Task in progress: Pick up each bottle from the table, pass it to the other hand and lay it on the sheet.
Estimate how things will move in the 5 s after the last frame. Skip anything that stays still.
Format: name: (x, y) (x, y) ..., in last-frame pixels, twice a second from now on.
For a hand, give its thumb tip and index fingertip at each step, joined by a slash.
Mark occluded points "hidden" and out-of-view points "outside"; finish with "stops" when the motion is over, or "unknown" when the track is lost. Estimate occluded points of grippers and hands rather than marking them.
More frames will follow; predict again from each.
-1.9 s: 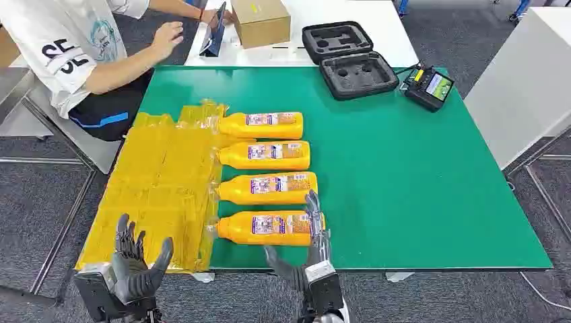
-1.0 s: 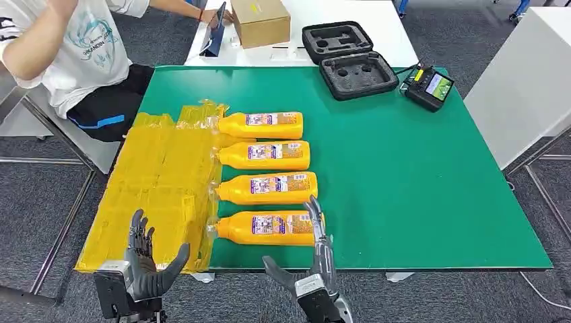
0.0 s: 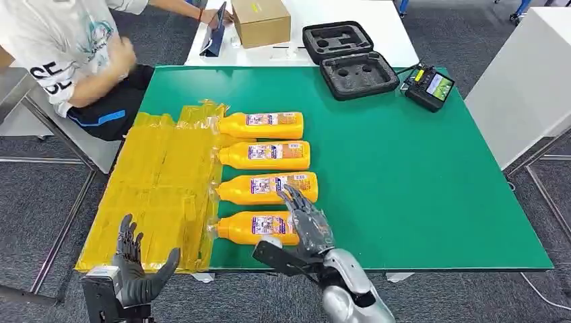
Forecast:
orange detergent bottle: (269, 228) (269, 228) (269, 228) (269, 228) (269, 228) (270, 227) (270, 227) (269, 226) (269, 226) (269, 224) (256, 231)
left robot hand: (176, 250)/(128, 215) (171, 247)/(122, 214) (166, 245)/(116, 215) (161, 245)/(110, 217) (159, 245)/(108, 218) (157, 245)/(106, 219) (156, 245)/(103, 220) (154, 245)/(101, 220) (152, 244)/(99, 222) stops
right robot hand: (265, 243)/(279, 191) (264, 240)/(276, 186) (263, 241)/(271, 191) (263, 243)/(268, 196) (264, 244)/(269, 199) (267, 243)/(270, 208) (268, 243)/(269, 210) (267, 242)/(267, 209) (266, 243)/(266, 204) (266, 242)/(266, 206) (262, 248)/(255, 212)
human hand on the left: (119, 38)/(128, 41) (145, 66)/(151, 70) outside outside outside outside outside outside outside outside outside
human hand on the right: (217, 25)/(229, 17) (155, 42)/(168, 38) outside outside outside outside outside outside outside outside outside

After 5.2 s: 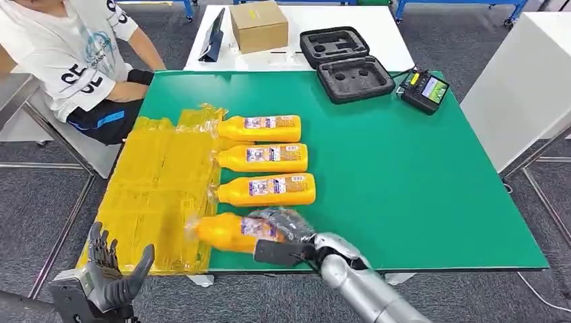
orange detergent bottle: (249, 234) (249, 220) (249, 206) (239, 207) (215, 228) (195, 245) (189, 245) (184, 244) (173, 242) (162, 226) (152, 207)
left robot hand: (150, 246)/(96, 223) (172, 251)/(130, 217) (195, 256)/(164, 211) (210, 258)/(185, 207) (214, 257)/(187, 204) (216, 255)/(188, 203) (207, 250)/(183, 207) (199, 244)/(178, 211) (192, 239)/(167, 208) (186, 226)/(155, 196) (176, 219)/(156, 184)
right robot hand: (260, 251)/(249, 214) (257, 244)/(256, 204) (253, 236)/(263, 193) (244, 241)/(257, 194) (224, 262)/(231, 214) (207, 280)/(210, 230) (204, 282)/(210, 226) (202, 284)/(209, 223) (232, 259)/(228, 197) (246, 251)/(252, 174) (230, 265)/(264, 164)
human hand on the right: outside outside outside outside outside (147, 76)/(153, 78) (148, 74)/(155, 76) (149, 73)/(156, 73) (190, 33)/(199, 30) (214, 10)/(225, 4) (214, 12)/(226, 5)

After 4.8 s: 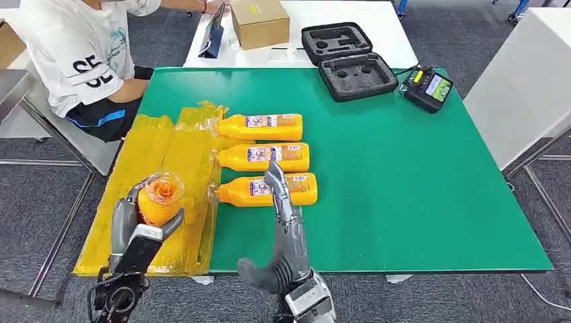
orange detergent bottle: (155, 203) (148, 211) (137, 207) (126, 202) (129, 202) (142, 210) (145, 214) stops
left robot hand: (182, 211)/(145, 182) (166, 230)/(173, 187) (155, 227)/(167, 190) (145, 224)/(162, 193) (147, 224)/(171, 187) (170, 230)/(184, 188) (179, 214)/(180, 167) (183, 192)/(171, 139) (141, 159)/(95, 112) (131, 186)/(70, 153) (131, 199)/(68, 168)
right robot hand: (240, 263)/(271, 162) (214, 267)/(254, 167) (213, 267)/(250, 168) (211, 267)/(246, 170) (211, 265)/(245, 170) (213, 266)/(243, 175) (212, 269)/(239, 183) (210, 271)/(233, 190) (217, 265)/(228, 192) (275, 216)/(276, 161) (278, 208)/(286, 155)

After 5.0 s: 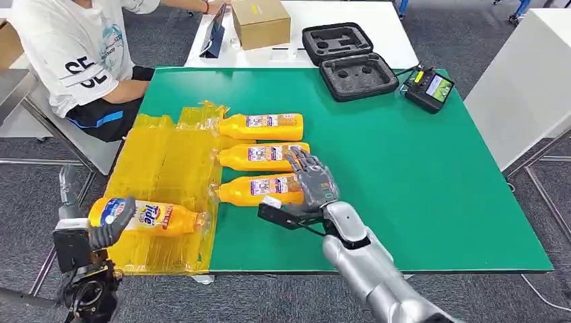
orange detergent bottle: (146, 217) (145, 217) (136, 200) (145, 169) (155, 138) (164, 107) stops
orange detergent bottle: (266, 190) (266, 190) (265, 192) (254, 195) (243, 197) (232, 200) (231, 175) (221, 167) (181, 220) (182, 222) (185, 223)
orange detergent bottle: (262, 157) (262, 157) (262, 157) (262, 157) (262, 157) (262, 157) (266, 162) (271, 178) (279, 221) stops
orange detergent bottle: (258, 127) (258, 127) (258, 127) (258, 127) (258, 127) (258, 127) (258, 127) (260, 137) (270, 176) stops
left robot hand: (131, 199)/(68, 168) (128, 203)/(62, 174) (131, 199)/(66, 171) (132, 199)/(68, 172) (133, 198)/(70, 173) (134, 198)/(72, 173) (151, 216)/(104, 184) (171, 233)/(135, 196) (196, 241)/(161, 210) (197, 243)/(163, 213) (199, 243)/(167, 213)
right robot hand: (278, 208)/(286, 155) (282, 207)/(290, 158) (281, 210)/(282, 173) (276, 214)/(273, 177) (270, 219)/(264, 181) (265, 223)/(255, 185) (254, 211)/(261, 170) (239, 213)/(255, 170) (212, 260)/(217, 213) (211, 264)/(217, 216) (211, 265)/(219, 218)
human hand on the left: outside (145, 85)/(154, 96) (116, 176)/(104, 195) (125, 147)/(118, 161) (134, 117)/(132, 127) (143, 88)/(146, 93) (185, 135)/(189, 143) (220, 178)/(226, 189) (218, 192)/(228, 203) (186, 150)/(186, 164) (141, 90)/(146, 103)
human hand on the right: (214, 13)/(227, 5) (214, 13)/(227, 5) (214, 13)/(227, 5) (214, 13)/(227, 5) (214, 13)/(227, 5) (214, 13)/(227, 5) (214, 70)/(235, 71) (213, 128)/(242, 135) (210, 173)/(244, 175) (200, 150)/(228, 152) (168, 95)/(186, 99)

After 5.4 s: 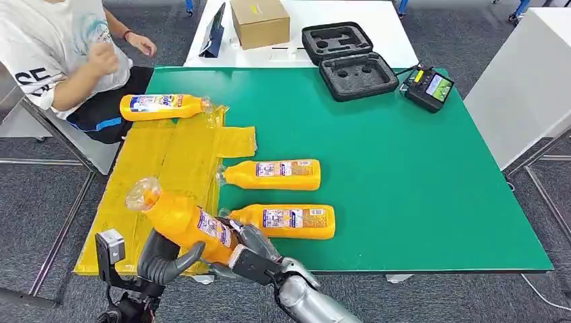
orange detergent bottle: (186, 225) (187, 225) (171, 220) (115, 200) (108, 180) (128, 184) (134, 190) (133, 195) (133, 195) (136, 199) (140, 204)
left robot hand: (202, 244)/(170, 214) (203, 243)/(170, 214) (183, 234)/(148, 206) (138, 211)/(93, 190) (126, 195)/(93, 164) (128, 204)/(126, 164) (133, 211)/(146, 170) (135, 215)/(153, 175) (136, 216)/(156, 177) (147, 209)/(160, 175) (159, 201)/(164, 172)
right robot hand: (211, 267)/(220, 220) (211, 267)/(220, 220) (207, 259)/(212, 196) (232, 234)/(219, 177) (250, 225)/(242, 151) (213, 249)/(230, 148) (184, 266)/(205, 159) (179, 271)/(198, 164) (178, 272)/(197, 165) (180, 271)/(197, 172) (183, 269)/(196, 180)
human hand on the left: (105, 43)/(114, 54) (105, 34)/(112, 43) (235, 171)/(228, 185) (231, 175)/(230, 192) (187, 83)/(194, 95) (150, 65)/(156, 76) (145, 79)/(150, 85) stops
human hand on the right: (143, 52)/(152, 55) (152, 42)/(160, 44) (152, 58)/(159, 62) (147, 66)/(154, 69) outside outside outside outside outside outside outside

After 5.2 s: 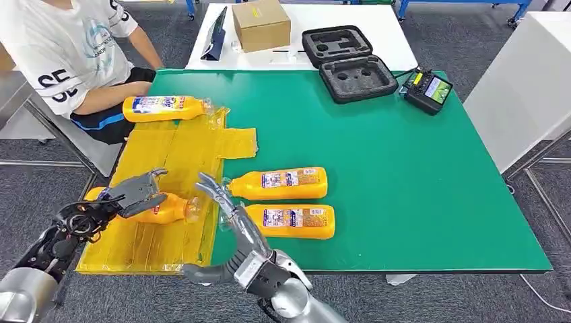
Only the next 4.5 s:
orange detergent bottle: (141, 206) (141, 206) (140, 206) (143, 195) (151, 167) (159, 138) (164, 122) stops
orange detergent bottle: (279, 221) (279, 221) (279, 221) (279, 221) (280, 220) (280, 220) (270, 219) (243, 218) (217, 217) (221, 200)
left robot hand: (164, 197)/(166, 171) (137, 193)/(109, 164) (111, 189)/(51, 158) (93, 188)/(16, 156) (91, 193)/(12, 161) (88, 198)/(9, 167) (89, 199)/(11, 170) (96, 196)/(20, 168) (103, 193)/(29, 166) (117, 201)/(65, 174)
right robot hand: (185, 269)/(196, 183) (209, 260)/(209, 186) (233, 251)/(222, 189) (249, 245)/(236, 193) (255, 242)/(251, 197) (260, 240)/(265, 201) (259, 240)/(267, 203) (249, 241)/(251, 200) (239, 243)/(235, 198) (237, 228)/(239, 184)
human hand on the left: (148, 83)/(152, 88) (136, 101)/(135, 113) (125, 119)/(118, 137) (120, 126)/(112, 148) (125, 119)/(121, 138) (131, 111)/(131, 129) (135, 103)/(138, 118) (139, 95)/(142, 105) (143, 87)/(146, 92) (143, 87)/(146, 92)

